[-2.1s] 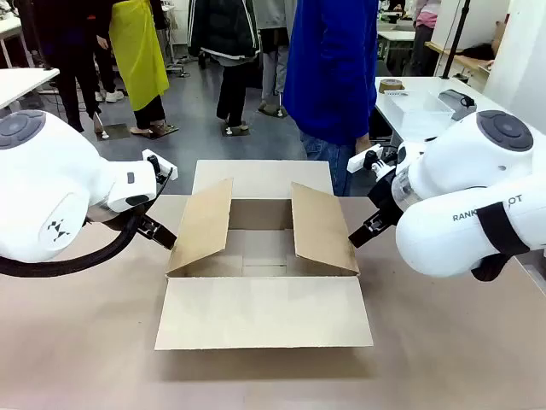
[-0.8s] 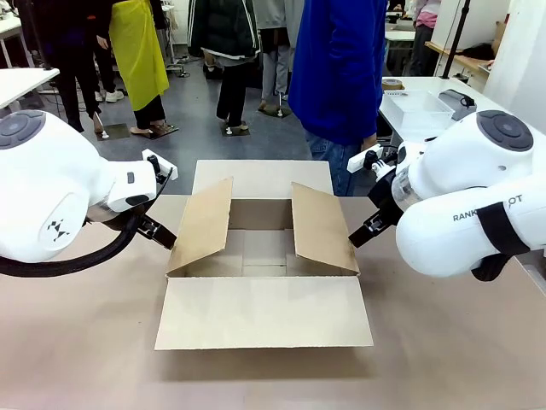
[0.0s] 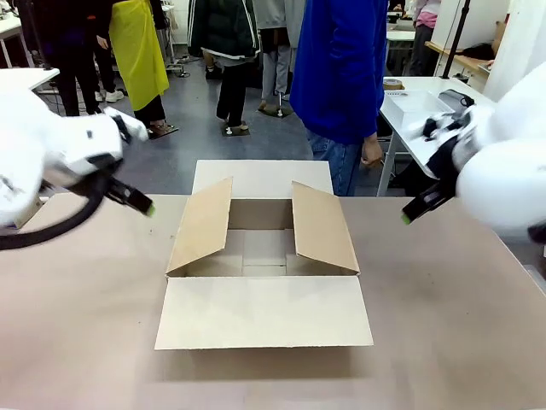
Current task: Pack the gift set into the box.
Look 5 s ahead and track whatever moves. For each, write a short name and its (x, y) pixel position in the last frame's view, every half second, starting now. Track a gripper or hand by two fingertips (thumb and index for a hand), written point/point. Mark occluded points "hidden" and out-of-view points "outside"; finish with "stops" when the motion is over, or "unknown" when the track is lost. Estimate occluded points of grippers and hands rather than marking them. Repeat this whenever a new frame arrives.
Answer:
hand on the left: (380, 161)/(373, 166) (380, 161)/(373, 166) (407, 150)/(408, 153) (440, 136)/(450, 135) (437, 112)/(447, 114) (434, 95)/(443, 100) (431, 108)/(438, 114) outside outside outside (435, 102)/(444, 108)
robot's left gripper: (150, 216)/(119, 199) (19, 170)/(2, 182) outside outside (17, 144)/(9, 172) (105, 146)/(83, 167) (131, 139)/(102, 154) (236, 196)/(197, 188) (233, 195)/(194, 188) (226, 226)/(177, 220) (235, 217)/(189, 208)
robot's right gripper: (435, 203)/(404, 220) (538, 173)/(514, 148) outside outside (454, 194)/(426, 164) (363, 214)/(325, 201) (369, 212)/(332, 197) stops

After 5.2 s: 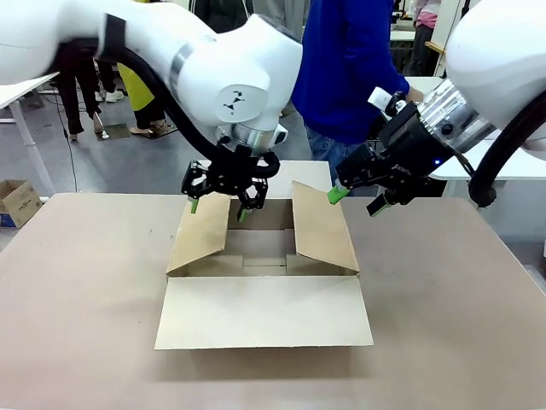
hand on the left: (435, 102)/(444, 108) outside outside (443, 93)/(453, 98) (441, 98)/(451, 104) (453, 89)/(462, 95) outside outside (418, 99)/(425, 105) (433, 86)/(443, 93) outside
robot's left gripper: (241, 220)/(197, 211) (233, 221)/(191, 211) (212, 202)/(165, 192) (173, 202)/(124, 198) (156, 221)/(109, 227) stops
robot's right gripper: (368, 213)/(331, 199) (368, 213)/(331, 199) (368, 214)/(331, 199) (368, 214)/(331, 199) (368, 214)/(331, 199) (368, 214)/(331, 199) (318, 214)/(273, 217) (320, 214)/(276, 223) (326, 227)/(285, 235) (351, 212)/(309, 220) (413, 180)/(365, 183)

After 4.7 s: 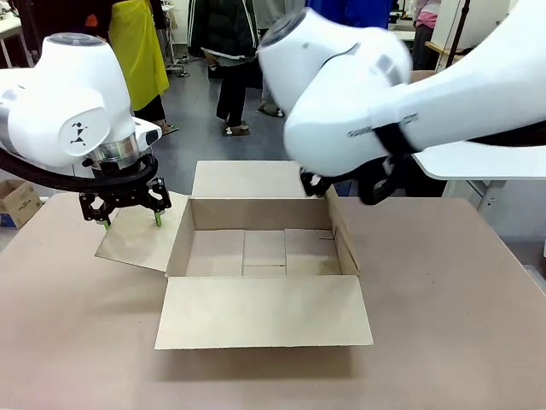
white plastic basket: hidden hidden hidden (406, 93) (381, 111) (362, 128) (344, 130) (309, 151) (261, 189) (261, 219) (260, 243)
grey CAMPUS pencil case: hidden hidden hidden (412, 86) (389, 102) (371, 120) (353, 124) (321, 145) (278, 181) (278, 217) (278, 246)
small white box: hidden hidden hidden (396, 96) (363, 112) (338, 127) (313, 126) (274, 144) (224, 178) (223, 214) (223, 243)
black and red pen: hidden hidden hidden hidden hidden hidden hidden hidden (204, 195) (204, 229) (205, 256)
white marker with black cap: hidden hidden hidden hidden hidden (322, 124) (303, 120) (261, 143) (208, 184) (209, 222) (210, 252)
hand on the left: (444, 78)/(455, 85) outside outside (397, 91)/(403, 101) (352, 102)/(360, 116) (324, 116)/(329, 132) (299, 112)/(297, 132) (258, 126)/(248, 143) (206, 155)/(188, 165) (216, 182)/(192, 199) (234, 194)/(208, 214)
hand on the right: outside outside outside (407, 74)/(419, 73) (403, 90)/(413, 91) (394, 108)/(402, 111) (386, 113)/(392, 118) (363, 134)/(369, 144) (330, 169)/(338, 182) (318, 191)/(335, 212) (309, 199)/(332, 224)
robot's right gripper: (372, 196)/(329, 203) (424, 194)/(376, 190) (415, 243)/(371, 228) stops

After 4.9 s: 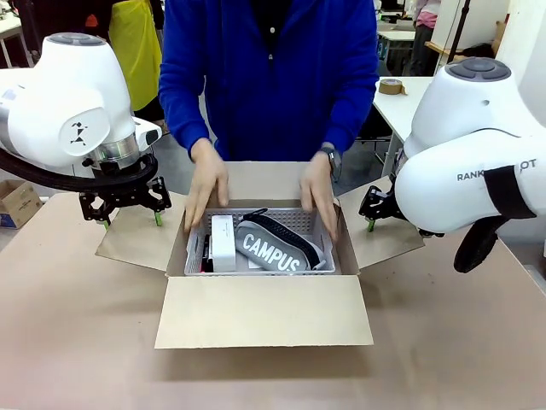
hand on the left: (224, 204)/(195, 225) (271, 154)/(258, 166) outside outside outside (158, 158)/(169, 190) (137, 209)/(171, 232) (132, 244)/(176, 259) (193, 215)/(189, 227) (233, 196)/(200, 206) (237, 194)/(206, 210)
hand on the right: (308, 209)/(334, 237) (313, 160)/(325, 173) (322, 175)/(331, 185) (332, 190)/(337, 198) (338, 186)/(349, 202) (327, 200)/(339, 212) (324, 202)/(342, 213) (321, 207)/(343, 216) (316, 219)/(336, 229) (311, 227)/(330, 241) (303, 206)/(322, 225)
robot's left gripper: (157, 223)/(111, 230) (157, 223)/(111, 230) (114, 201)/(82, 225) (85, 209)/(69, 240) (90, 205)/(69, 235) stops
robot's right gripper: (416, 242)/(372, 227) (416, 242)/(372, 228) (478, 211)/(452, 172) (510, 209)/(501, 162) (507, 205)/(493, 159) stops

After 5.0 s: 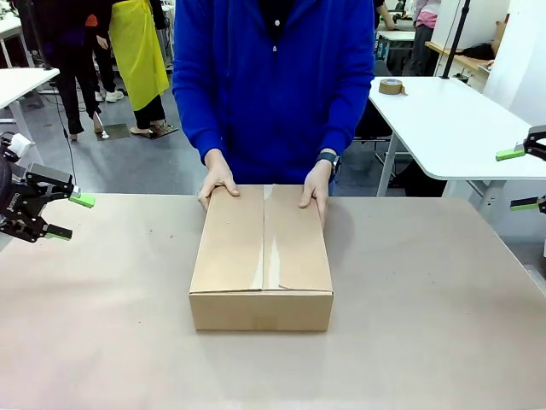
hand on the left: (237, 194)/(206, 210) (237, 194)/(207, 214) (237, 194)/(207, 214) (237, 194)/(207, 214) (237, 194)/(207, 214) (237, 194)/(207, 214) (237, 194)/(207, 214) (237, 194)/(207, 214) (244, 184)/(231, 197) (266, 183)/(264, 190) (299, 184)/(288, 188)
hand on the right: (303, 206)/(322, 225) (301, 196)/(321, 219) (301, 196)/(321, 219) (301, 196)/(321, 219) (301, 196)/(321, 219) (301, 196)/(321, 218) (301, 196)/(321, 217) (301, 196)/(321, 217) (300, 184)/(306, 199) (325, 170)/(325, 178) (368, 120)/(376, 122)
robot's left gripper: (90, 205)/(69, 235) (177, 179)/(158, 192) (232, 182)/(210, 181) (229, 193)/(228, 174) (191, 211)/(209, 188) (215, 234)/(220, 207) (229, 260)/(237, 227) stops
robot's right gripper: (508, 206)/(495, 160) (408, 201)/(384, 171) (344, 207)/(318, 191) (305, 164)/(294, 163) (302, 182)/(304, 191) (284, 220)/(290, 246) (281, 224)/(285, 249) stops

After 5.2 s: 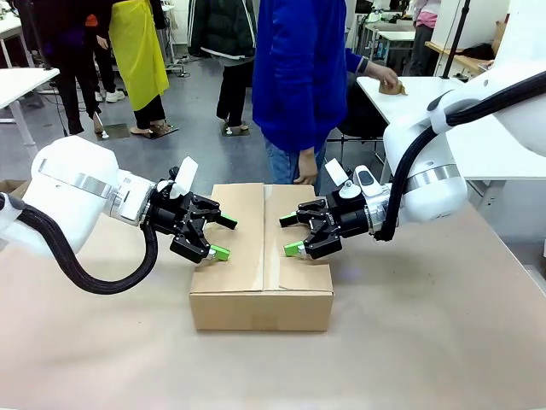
brown tape roll: (391, 86) (361, 89) (330, 93) (309, 104) (292, 122) (276, 139) (274, 146) (271, 154) (269, 158) stops
hand on the left: (315, 180)/(300, 182) (313, 145)/(306, 153) (311, 110)/(312, 125) (300, 137)/(301, 151) (285, 203)/(280, 212) (270, 270)/(258, 274) (283, 283)/(265, 291) (297, 296)/(272, 307) (303, 291)/(277, 311) (298, 261)/(277, 298) (293, 231)/(278, 284)
hand on the right: (386, 87)/(396, 86) (362, 87)/(372, 95) (338, 86)/(349, 103) (317, 97)/(328, 116) (297, 114)/(309, 131) (278, 131)/(290, 147) (275, 140)/(287, 155) (272, 150)/(285, 164) (269, 156)/(283, 170) (268, 157)/(281, 172) (267, 159)/(280, 173)

